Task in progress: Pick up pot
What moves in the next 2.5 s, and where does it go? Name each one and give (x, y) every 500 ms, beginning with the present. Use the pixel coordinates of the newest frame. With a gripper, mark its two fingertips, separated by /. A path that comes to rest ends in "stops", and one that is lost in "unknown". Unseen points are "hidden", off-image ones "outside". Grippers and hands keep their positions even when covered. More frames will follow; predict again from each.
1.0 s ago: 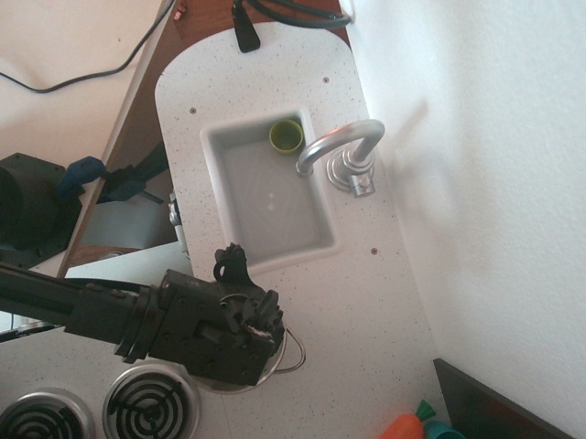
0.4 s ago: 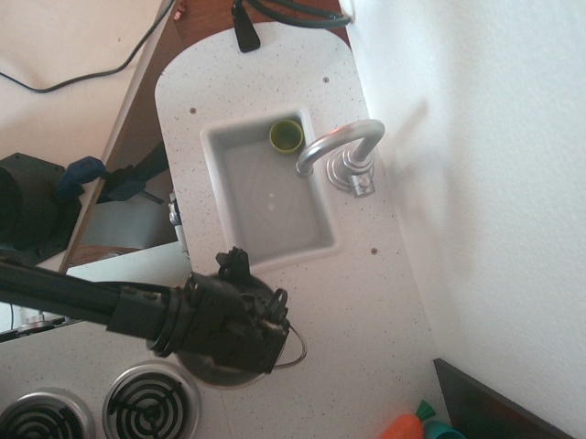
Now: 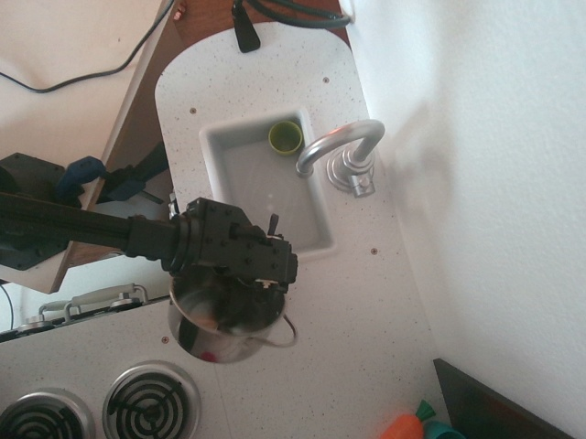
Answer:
stainless steel pot: (227, 307) (232, 322) (230, 336) (223, 351) (220, 361) (219, 369)
black robot gripper: (230, 300)/(235, 282) (227, 321)/(233, 301) (228, 325)/(234, 305) (228, 335)/(235, 316) (223, 361)/(232, 343) (220, 384)/(229, 368)

